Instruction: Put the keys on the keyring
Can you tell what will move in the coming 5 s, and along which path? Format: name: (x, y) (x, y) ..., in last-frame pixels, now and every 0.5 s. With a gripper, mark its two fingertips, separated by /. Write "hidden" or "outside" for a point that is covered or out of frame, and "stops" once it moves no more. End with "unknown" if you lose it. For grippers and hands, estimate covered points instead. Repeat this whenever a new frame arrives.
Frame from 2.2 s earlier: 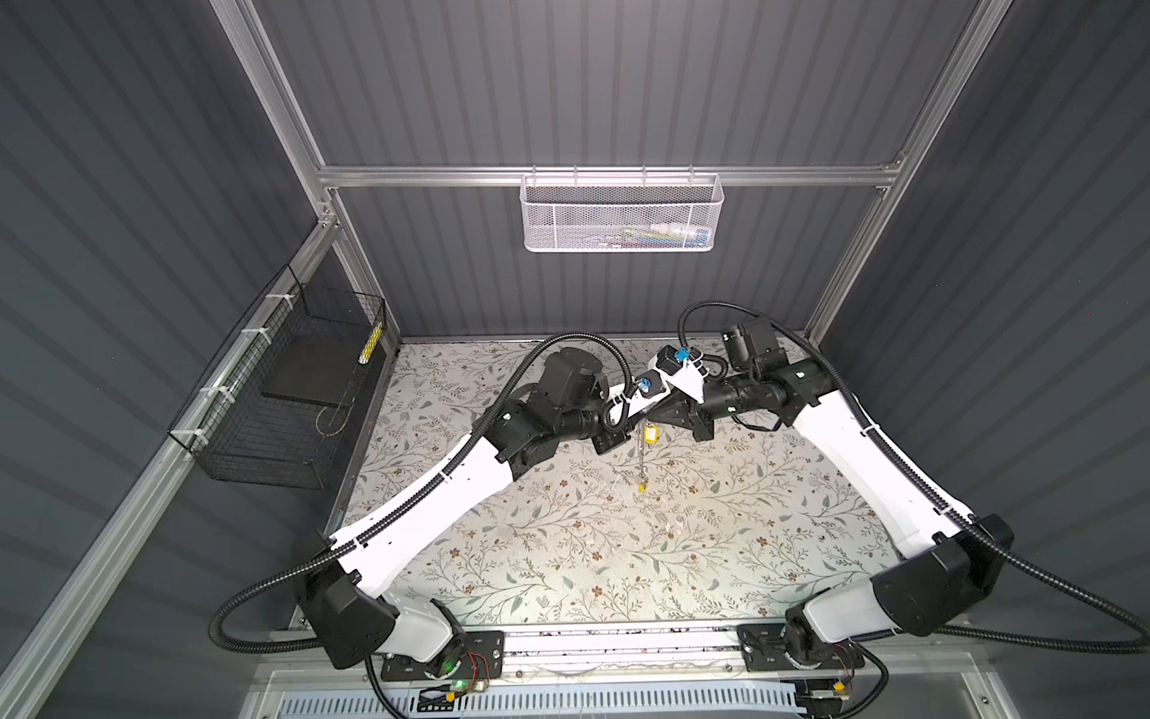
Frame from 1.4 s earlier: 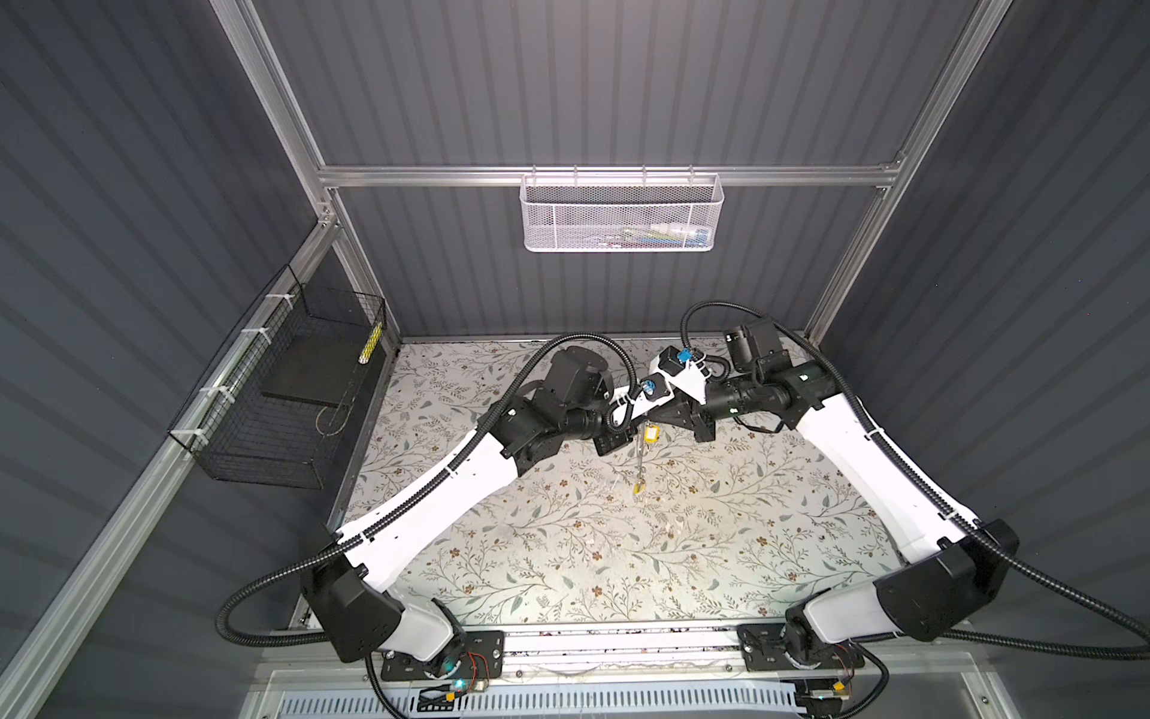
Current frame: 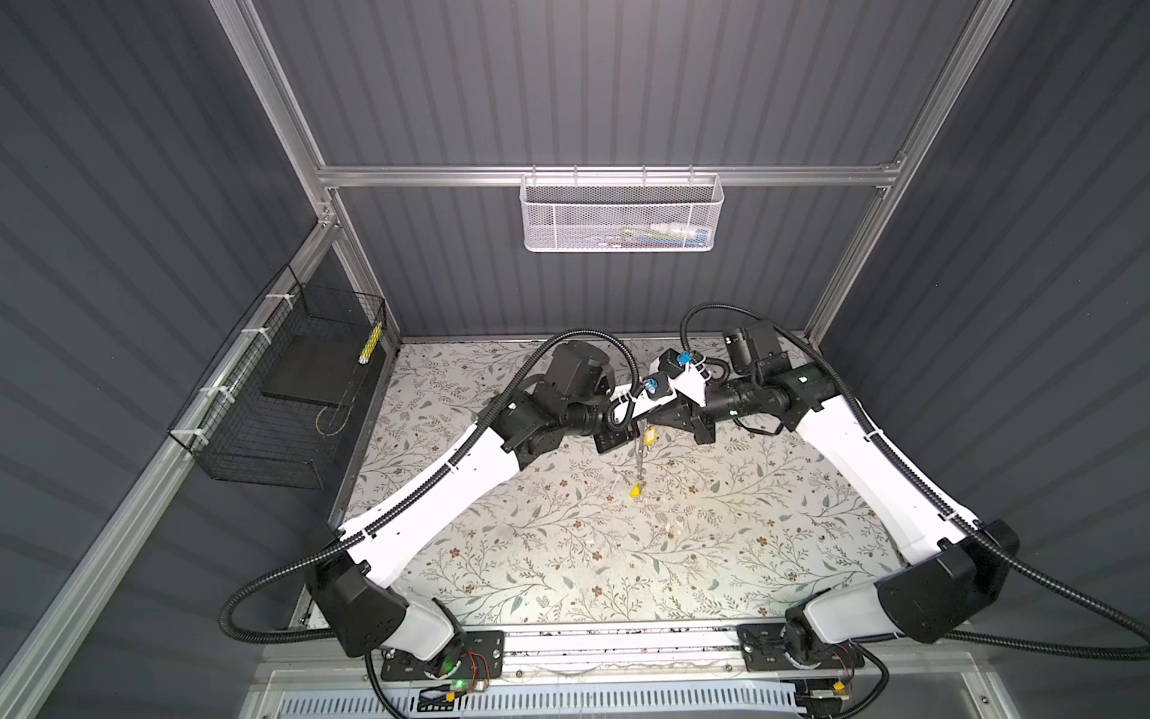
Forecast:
grey metal keyring plate: (640, 448) (645, 453) (645, 444) (648, 442) (648, 442) (641, 441) (637, 440) (645, 441) (651, 445) (641, 435) (640, 422)
key with yellow tag: (636, 491) (647, 494) (652, 482) (657, 479) (656, 480) (633, 481) (615, 478) (641, 477) (661, 480) (638, 469) (636, 454)
robot's left gripper: (648, 415)/(648, 415) (649, 420)/(649, 420) (648, 415)/(648, 415) (649, 411)/(649, 411) (654, 406)/(654, 406) (656, 406)/(657, 406) (658, 407)/(658, 407) (657, 411)/(657, 411) (653, 412)/(653, 412) (639, 396)/(639, 396) (642, 388)/(642, 388)
robot's right gripper: (646, 418)/(646, 418) (651, 425)/(653, 419) (660, 428)/(665, 418) (657, 419)/(662, 410) (655, 419)/(658, 413) (650, 424)/(653, 419) (648, 428)/(650, 421) (649, 431)/(653, 419) (652, 435)/(658, 420) (659, 430)/(668, 413) (657, 415)/(669, 400)

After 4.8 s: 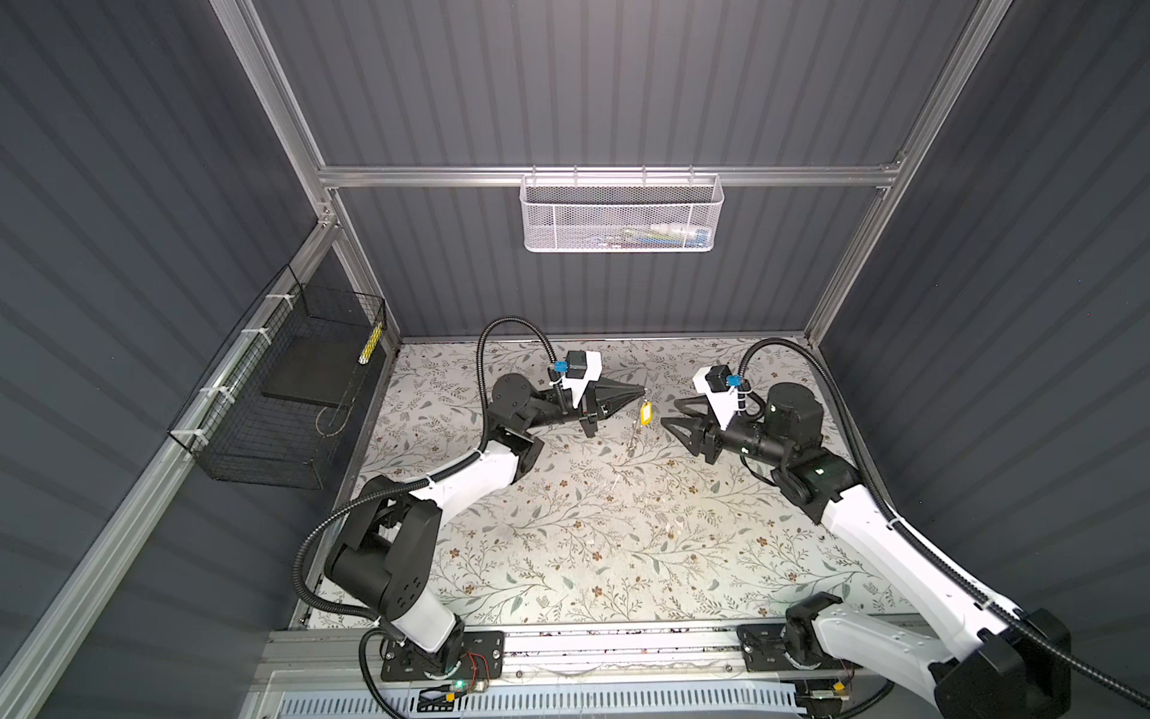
grey metal keyring plate: (638, 422) (642, 422) (631, 424) (634, 430) (639, 426) (651, 413) (674, 397) (665, 404) stops
key with yellow tag: (647, 413) (650, 412) (643, 413) (643, 415) (647, 415) (650, 410) (659, 406) (645, 424) (644, 434) stops
key with yellow tag: (632, 453) (641, 456) (618, 467) (618, 478) (637, 463) (636, 452) (668, 439) (677, 448) (675, 455) (671, 457) (664, 444)
robot's right gripper: (661, 420)/(673, 403) (651, 412)/(664, 396) (644, 408)/(655, 392) (637, 399)/(643, 388) (637, 396)/(640, 389) (652, 387)/(656, 381) (683, 372)/(690, 366) (675, 386)/(680, 379) stops

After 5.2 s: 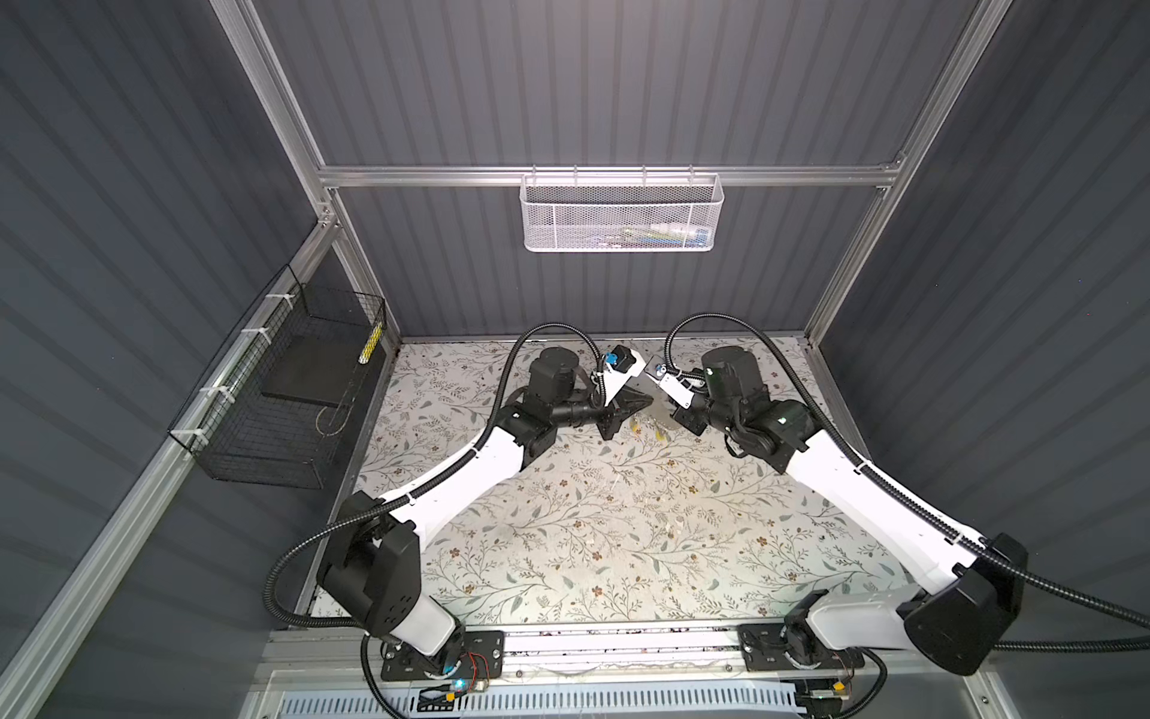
grey metal keyring plate: (659, 406) (654, 403) (641, 409) (643, 421) (646, 422) (647, 423) (647, 424) (650, 420) (649, 407) (642, 400) (625, 394)
key with yellow tag: (634, 426) (631, 431) (604, 426) (607, 429) (615, 435) (612, 441) (611, 442) (619, 428) (621, 421) (616, 411) (605, 401)
key with yellow tag: (661, 435) (661, 449) (632, 451) (635, 458) (642, 448) (642, 446) (652, 456) (648, 465) (659, 448) (654, 442) (637, 433)
robot's left gripper: (652, 400)/(652, 401) (648, 401)/(648, 401) (624, 405)/(624, 406) (622, 413)/(622, 413) (624, 411)/(624, 411) (623, 410)/(623, 410) (623, 407)/(624, 410) (618, 390)/(621, 401) (593, 373)/(602, 382) (571, 385)/(582, 391) (556, 392)/(568, 397)
robot's right gripper: (667, 388)/(672, 381) (681, 392)/(699, 370) (672, 413)/(684, 388) (663, 419)/(671, 397) (658, 419)/(661, 407) (656, 417)/(656, 417) (656, 418)/(656, 418) (661, 415)/(661, 415) (664, 405)/(664, 405) (650, 397)/(651, 397) (632, 390)/(632, 390)

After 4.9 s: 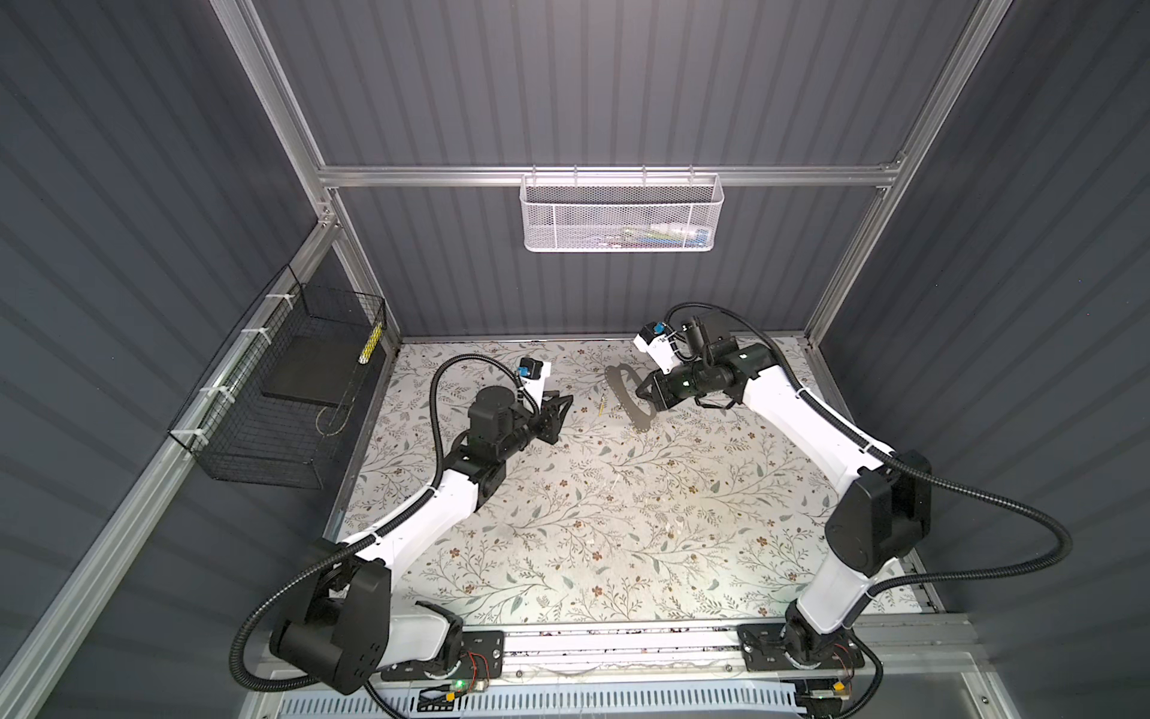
grey metal keyring plate: (629, 395) (611, 390) (571, 385) (557, 389) (586, 406) (610, 396) (623, 399) (634, 402) stops
key with yellow tag: (607, 403) (595, 395) (556, 393) (541, 394) (560, 394) (587, 387) (590, 388) (600, 387) stops
key with yellow tag: (640, 435) (625, 424) (575, 422) (559, 424) (571, 423) (586, 424) (596, 424) (608, 423) stops
robot's left gripper: (559, 393)/(571, 397) (551, 398)/(564, 402) (540, 400)/(554, 404) (532, 404)/(547, 408) stops
robot's right gripper: (636, 391)/(636, 391) (618, 384)/(618, 384) (583, 379)/(583, 379) (562, 382)/(562, 382) (594, 400)/(594, 400) (617, 393)/(617, 393) (630, 395)/(630, 395) (642, 396)/(644, 396) (650, 396)/(654, 397) (659, 400)/(663, 402) (687, 396)/(693, 398)

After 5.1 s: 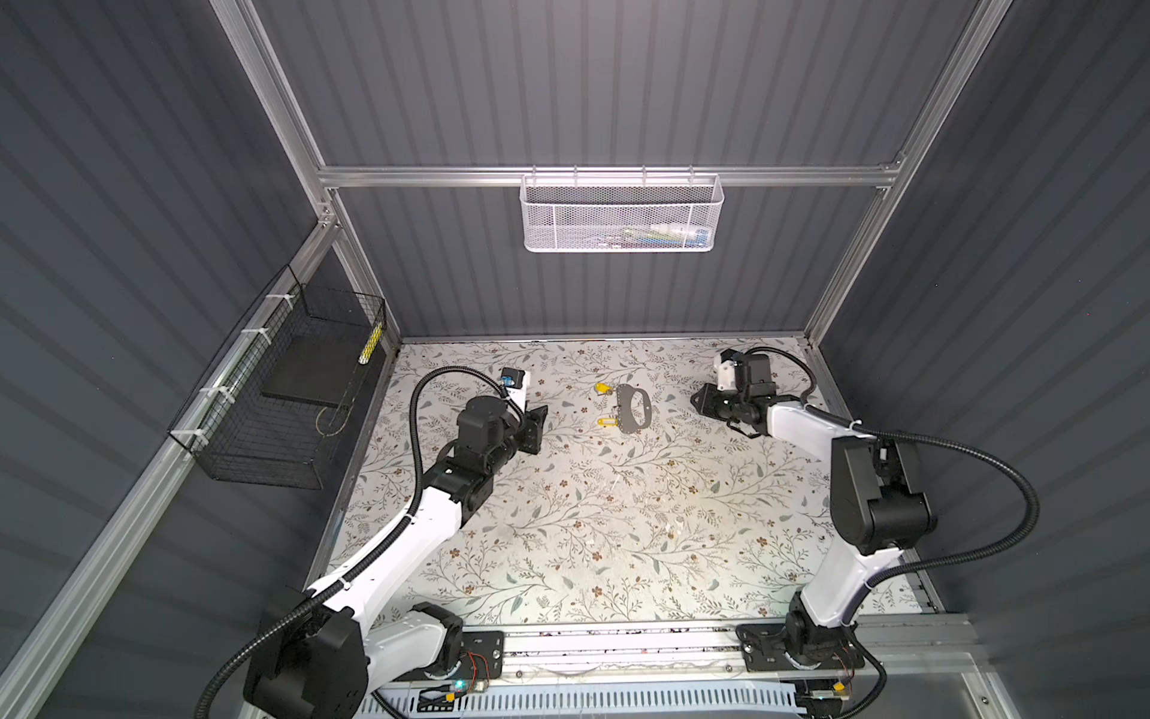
robot's left gripper: (527, 404)/(545, 408) (515, 380)/(559, 392) (509, 373)/(555, 384) (468, 407)/(513, 413) (438, 443)/(482, 441) (450, 434)/(492, 433) stops
robot's right gripper: (693, 395)/(699, 397) (722, 384)/(756, 394) (752, 377)/(791, 389) (763, 383)/(802, 395) (762, 381)/(800, 391) (762, 389)/(799, 398) (766, 390)/(807, 397) (768, 409)/(810, 417) (767, 420)/(808, 428) (755, 425)/(795, 426) (741, 426)/(780, 422)

